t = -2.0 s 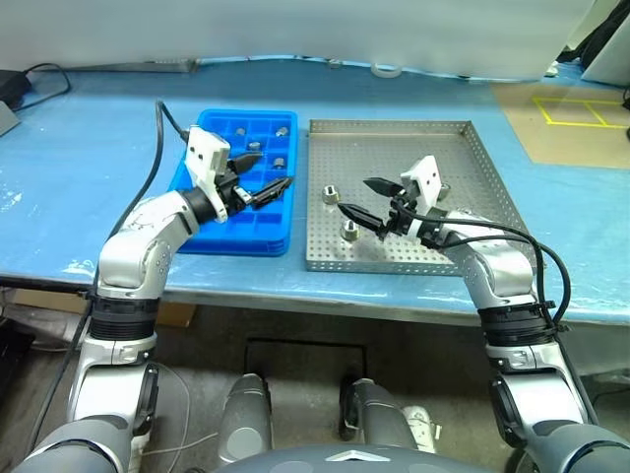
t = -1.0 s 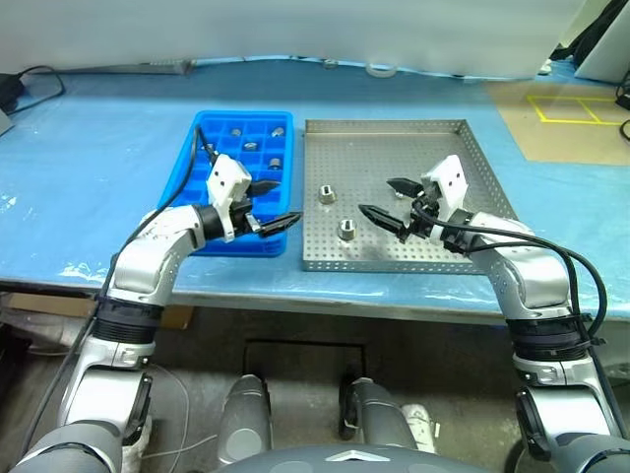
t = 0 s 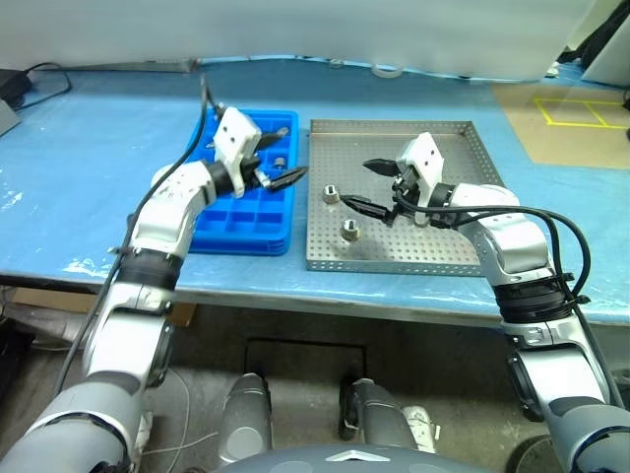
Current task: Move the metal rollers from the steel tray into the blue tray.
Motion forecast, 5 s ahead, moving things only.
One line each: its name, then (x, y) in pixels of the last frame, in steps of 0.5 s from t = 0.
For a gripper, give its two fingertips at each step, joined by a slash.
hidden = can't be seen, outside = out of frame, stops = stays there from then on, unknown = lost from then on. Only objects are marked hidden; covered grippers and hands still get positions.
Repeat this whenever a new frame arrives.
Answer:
metal roller: (350, 230) (350, 230) (342, 228) (337, 228) (318, 201) (294, 157) (208, 183) (199, 156) (205, 168) hidden (204, 178)
metal roller: (331, 194) (329, 195) hidden hidden hidden (311, 195) hidden hidden hidden hidden (338, 193)
metal roller: (422, 217) (421, 216) (413, 212) (406, 209) (403, 209) (403, 209) hidden hidden hidden hidden hidden
metal roller: hidden (406, 190) (396, 187) (388, 185) (384, 185) (384, 185) hidden (428, 195) (426, 194) (429, 196) hidden
left gripper: (286, 133)/(308, 169) (339, 186)/(350, 220) (344, 210)/(358, 241) (342, 217)/(354, 238) (328, 191)/(338, 208) (306, 146)/(318, 160) (212, 172)/(227, 179) (204, 147)/(212, 147) (206, 159)/(218, 160) (221, 150)/(255, 156) (302, 134)/(337, 142)
right gripper: (362, 164)/(340, 197) (405, 195)/(377, 225) (427, 216)/(392, 240) (432, 220)/(395, 242) (417, 203)/(383, 227) (394, 180)/(362, 208) (299, 158)/(276, 192) (293, 168)/(275, 203) (306, 175)/(286, 208) (320, 171)/(296, 203) (362, 147)/(330, 173)

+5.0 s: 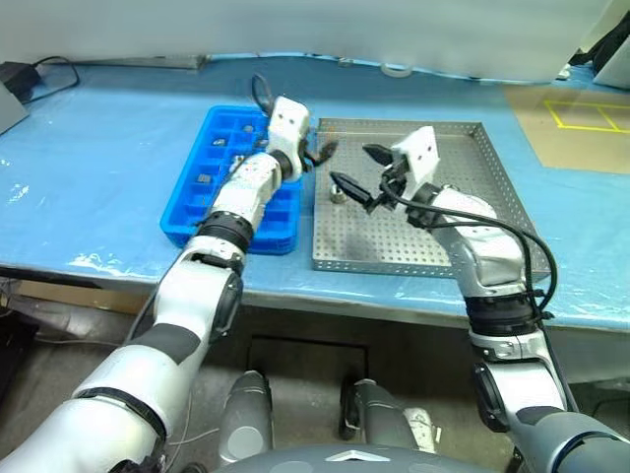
metal roller: (204, 178) (181, 185) (181, 185) (180, 187) (179, 188) (180, 187) (189, 183) (199, 179) (189, 183) stops
metal roller: (338, 193) (319, 194) (320, 194) (321, 197) (323, 202) (329, 207) (337, 207) (345, 208) (337, 207) stops
metal roller: hidden hidden hidden hidden hidden hidden hidden (426, 217) (416, 213) stops
metal roller: hidden (393, 186) (393, 186) (392, 186) (391, 186) (392, 187) (402, 188) (411, 190) (402, 187) stops
left gripper: (302, 134)/(337, 142) (324, 158)/(355, 169) (308, 182)/(334, 194) (313, 186)/(334, 199) (321, 189)/(333, 199) (323, 188)/(336, 201) (313, 179)/(334, 195) (303, 169)/(332, 189) (325, 185)/(348, 207) (332, 177)/(360, 197) (320, 196)/(337, 215)
right gripper: (362, 147)/(330, 173) (386, 169)/(350, 190) (387, 172)/(352, 193) (385, 172)/(351, 194) (383, 167)/(348, 190) (381, 159)/(346, 183) (385, 150)/(351, 175) (390, 142)/(356, 168) (397, 167)/(362, 192) (400, 171)/(364, 194) (400, 172)/(364, 195)

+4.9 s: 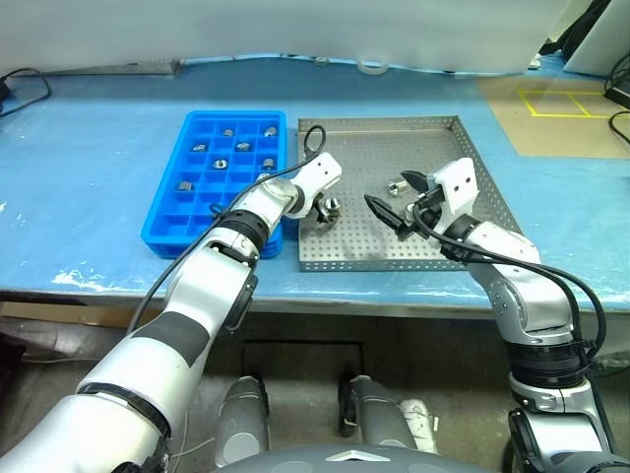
metal roller: (185, 185) (188, 187) (188, 187) (183, 188) (181, 188) (178, 189) (175, 190) (174, 191) (173, 191) (171, 191) hidden
metal roller: (333, 207) (332, 207) (339, 204) (334, 204) (332, 203) (329, 203) (330, 202) (330, 202) (330, 202) (332, 167) (252, 163)
metal roller: (397, 187) (398, 189) (398, 189) (395, 188) (394, 187) (392, 186) (389, 185) (388, 185) (387, 185) hidden (416, 190)
left gripper: (320, 195)/(337, 216) (322, 197)/(337, 213) (327, 198)/(342, 208) (320, 189)/(337, 212) (330, 179)/(351, 203) (324, 190)/(337, 212) (323, 196)/(333, 213) (323, 198)/(333, 212) (323, 198)/(334, 211) (328, 160)/(340, 176) (243, 158)/(264, 170)
right gripper: (401, 172)/(364, 195) (400, 172)/(363, 194) (400, 174)/(364, 195) (395, 175)/(359, 197) (391, 178)/(355, 200) (392, 191)/(355, 211) (394, 197)/(356, 215) (390, 200)/(353, 219) (386, 201)/(350, 221) (372, 181)/(340, 209) (306, 167)/(283, 201)

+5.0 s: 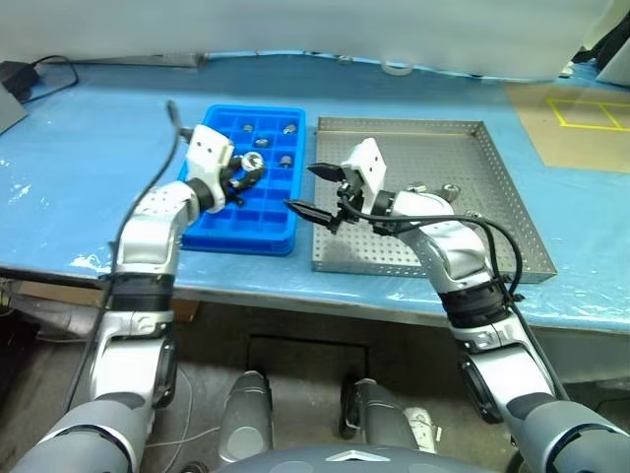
metal roller: hidden (219, 174) (218, 175) (218, 174) (204, 179) (201, 180) (191, 184) (176, 190) (163, 195) (180, 188) (170, 209)
metal roller: (252, 163) (199, 193) (194, 202) (204, 215) (191, 219) (189, 220) (180, 226) (166, 234) (155, 239) (170, 232) (161, 254)
metal roller: hidden (450, 221) hidden hidden (431, 219) (427, 217) (420, 214) (406, 210) (395, 206) (411, 208) (402, 223)
metal roller: (416, 190) (433, 195) (429, 195) hidden hidden (412, 190) (404, 188) (391, 185) (381, 181) (394, 183) (384, 197)
left gripper: (243, 158)/(264, 170) (188, 194)/(210, 203) (184, 198)/(209, 205) (234, 184)/(260, 199) (332, 166)/(356, 184) (345, 172)/(368, 190) (399, 183)/(421, 205) (391, 174)/(415, 193) (389, 160)/(414, 176) (351, 140)/(378, 151) (349, 151)/(375, 160)
right gripper: (306, 167)/(283, 201) (286, 171)/(268, 209) (296, 174)/(279, 211) (330, 168)/(311, 200) (423, 163)/(394, 173) (457, 185)/(422, 198) (499, 187)/(453, 196) (484, 189)/(438, 196) (462, 192)/(416, 198) (429, 182)/(388, 191) (430, 191)/(390, 201)

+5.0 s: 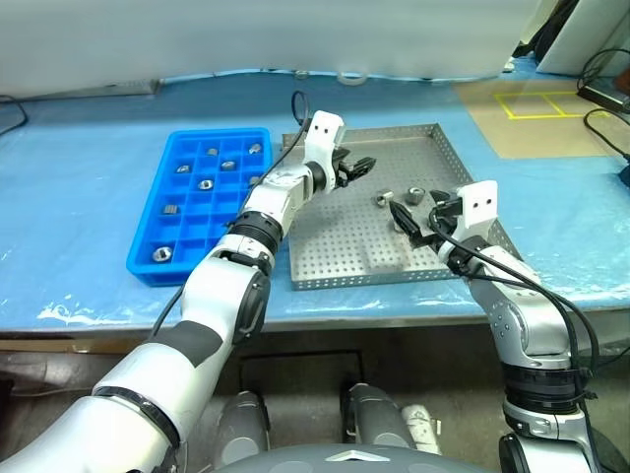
metal roller: (170, 209) (150, 242) (162, 239) (159, 240) (148, 248) (121, 264) (100, 280) (93, 286) (93, 287) (111, 269) hidden
metal roller: (161, 254) (138, 298) (151, 293) (148, 295) (139, 303) (116, 323) (98, 341) (92, 348) (92, 349) (106, 328) hidden
metal roller: (402, 223) (409, 253) (414, 254) (413, 253) (404, 250) (384, 243) (365, 246) (362, 248) (376, 198) (325, 186) (262, 178)
metal roller: (384, 197) (390, 223) (393, 226) (393, 225) (384, 222) hidden hidden (342, 215) (340, 216) (353, 214) (415, 229)
left gripper: (349, 151)/(375, 160) (370, 164)/(396, 175) (364, 163)/(389, 174) (408, 177)/(425, 203) (398, 215)/(414, 238) (389, 227)/(404, 252) (382, 232)/(393, 249) (381, 235)/(391, 252) (394, 188)/(407, 204) (348, 175)/(361, 191) (276, 168)/(293, 180)
right gripper: (430, 191)/(390, 201) (442, 196)/(400, 205) (430, 193)/(389, 203) (424, 209)/(387, 211) (552, 230)/(502, 233) (553, 246)/(500, 248) (547, 251)/(493, 252) (537, 246)/(484, 248) (523, 232)/(473, 236) (477, 178)/(435, 197) (374, 169)/(349, 196)

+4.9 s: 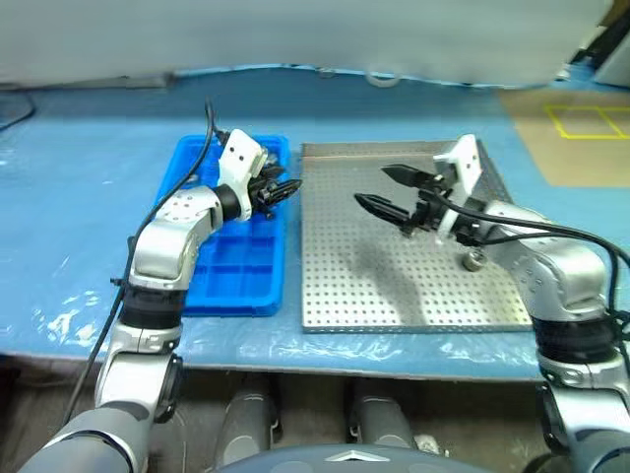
metal roller: hidden hidden hidden hidden hidden (194, 213) (194, 213) hidden hidden hidden (209, 203)
metal roller: hidden (188, 260) hidden hidden hidden hidden hidden (175, 263) (178, 261) (183, 256) (190, 250)
metal roller: (269, 175) (235, 186) (214, 226) (219, 235) hidden hidden hidden (210, 237) (213, 236) (219, 233) (225, 227)
metal roller: (411, 228) (433, 234) (436, 235) (433, 233) (427, 231) (427, 229) (421, 231) (391, 218) (331, 206) (260, 202) (256, 222)
left gripper: (285, 169)/(301, 181) (243, 167)/(262, 177) (220, 206)/(238, 216) (216, 204)/(247, 218) (320, 192)/(345, 219) (326, 198)/(349, 225) (323, 201)/(347, 227) (282, 185)/(305, 212) (233, 171)/(259, 197) (194, 166)/(227, 186) (209, 175)/(241, 197)
right gripper: (381, 169)/(354, 194) (348, 172)/(327, 202) (348, 173)/(328, 204) (351, 179)/(330, 209) (427, 190)/(400, 213) (431, 210)/(400, 230) (420, 223)/(400, 237) (385, 211)/(373, 222) (326, 198)/(314, 211) (255, 194)/(245, 209) (259, 188)/(245, 209)

